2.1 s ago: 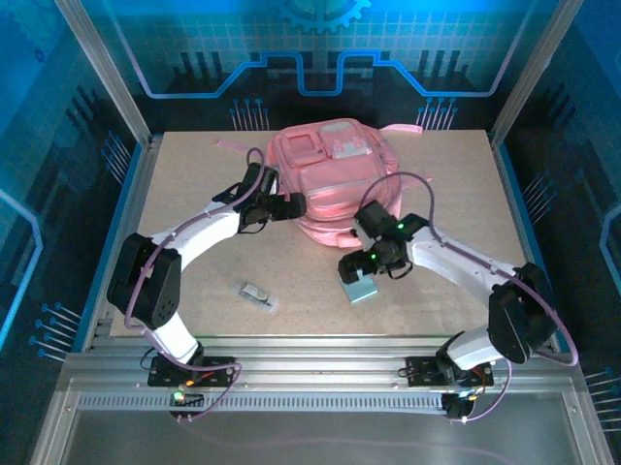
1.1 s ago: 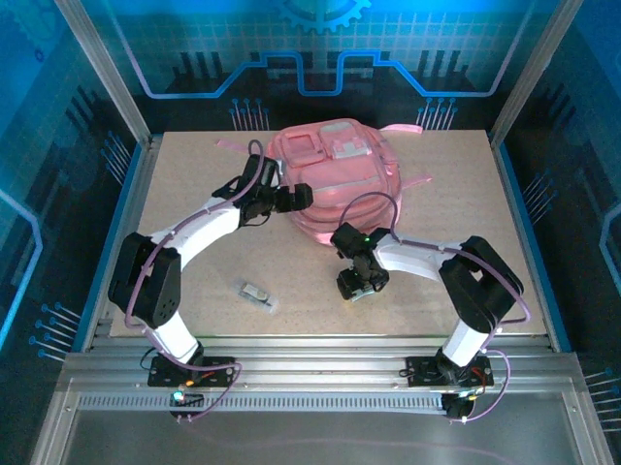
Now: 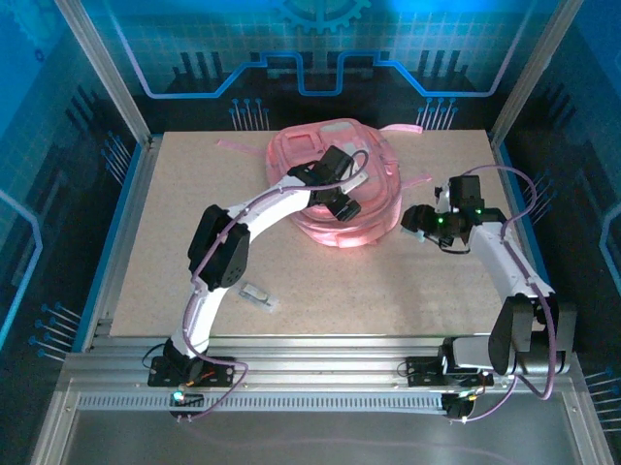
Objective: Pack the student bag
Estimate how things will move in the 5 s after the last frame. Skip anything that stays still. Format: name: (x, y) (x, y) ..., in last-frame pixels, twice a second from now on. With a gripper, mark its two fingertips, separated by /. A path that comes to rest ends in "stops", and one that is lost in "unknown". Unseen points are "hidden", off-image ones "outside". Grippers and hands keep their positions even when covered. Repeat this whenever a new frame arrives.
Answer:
small light blue wallet: (415, 231) (414, 230) (390, 215) (367, 193) (360, 186) (350, 181) hidden hidden hidden hidden hidden
robot's left gripper: (333, 189)/(350, 209) (341, 191)/(341, 192) (339, 171)/(339, 171) (343, 173)/(343, 173) (344, 171)/(345, 171) (342, 169)/(342, 169) (343, 170)/(344, 170) (344, 170)/(344, 170) (324, 172)/(342, 166) (248, 184)/(272, 171) (211, 195)/(228, 172)
robot's right gripper: (405, 222)/(423, 232) (405, 222)/(421, 231) (385, 214)/(400, 223) (355, 177)/(374, 189) (359, 188)/(375, 199) (345, 179)/(350, 182) (360, 181)/(366, 184) (343, 180)/(347, 182) (328, 209)/(347, 209) (266, 289)/(286, 266) (246, 308)/(260, 281)

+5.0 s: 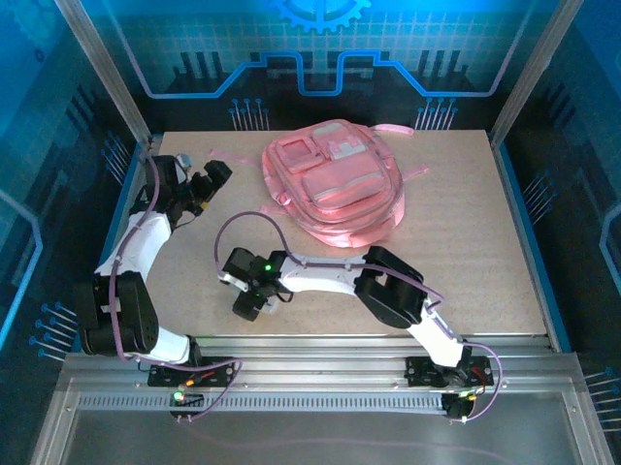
small clear stationery case: (257, 295) (303, 268) (349, 240) (390, 220) (413, 227) (411, 228) (385, 206) (347, 189) (345, 184) hidden hidden
robot's left gripper: (211, 195)/(228, 172) (210, 193)/(228, 171) (240, 182)/(265, 169) (314, 177)/(334, 183) (340, 189)/(356, 203) (349, 190)/(350, 190) (342, 171)/(342, 171) (342, 172)/(343, 172) (345, 170)/(346, 170) (351, 170)/(352, 170) (333, 168)/(354, 161)
robot's right gripper: (245, 308)/(260, 281) (253, 302)/(260, 287) (297, 238)/(310, 233) (395, 210)/(409, 214) (413, 226)/(427, 232) (408, 224)/(419, 230) (384, 193)/(393, 201) (345, 177)/(354, 188) (345, 177)/(348, 182) (353, 181)/(364, 192) (353, 200)/(372, 207)

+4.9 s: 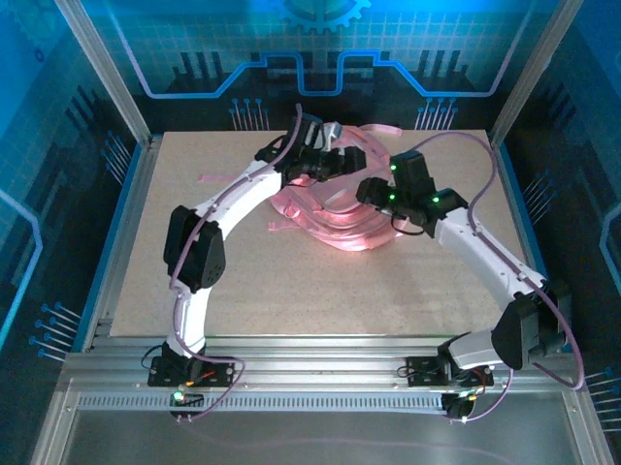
robot's left gripper: (343, 171)/(364, 164) (278, 191)/(298, 179) (294, 194)/(294, 194) (301, 203)/(301, 203) (298, 197)/(298, 197) (293, 182)/(301, 177) (269, 211)/(283, 196) (290, 210)/(290, 210) (290, 209)/(290, 208) (285, 204)/(285, 204) (280, 196)/(281, 196)
robot's right gripper: (362, 192)/(380, 200) (317, 218)/(335, 224) (314, 211)/(328, 218) (337, 218)/(340, 220) (340, 220)/(342, 220) (355, 223)/(356, 223) (300, 215)/(301, 215) (301, 225)/(301, 225) (359, 230)/(360, 230) (384, 210)/(385, 210) (374, 178)/(375, 177)

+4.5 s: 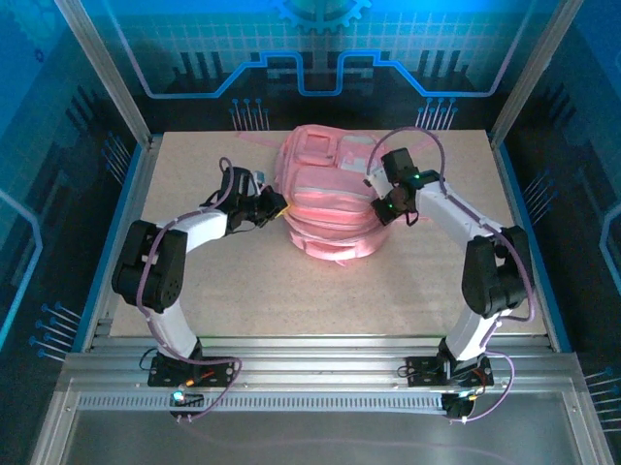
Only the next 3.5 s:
pink backpack: (335, 190) (326, 184) (317, 177) (309, 176) (302, 183) (295, 189) stops
robot's left gripper: (285, 204)/(286, 204) (281, 196)/(281, 196) (277, 196)/(277, 195) (274, 198)/(274, 197) (258, 210)/(259, 209) (233, 220)/(257, 205) (192, 230)/(225, 223) (194, 225)/(227, 221)
robot's right gripper: (384, 211)/(385, 210) (374, 178)/(375, 177) (369, 177)/(369, 177) (361, 177)/(366, 175) (413, 200)/(426, 200) (421, 217)/(435, 217) (407, 220)/(440, 218) (407, 217)/(441, 216)

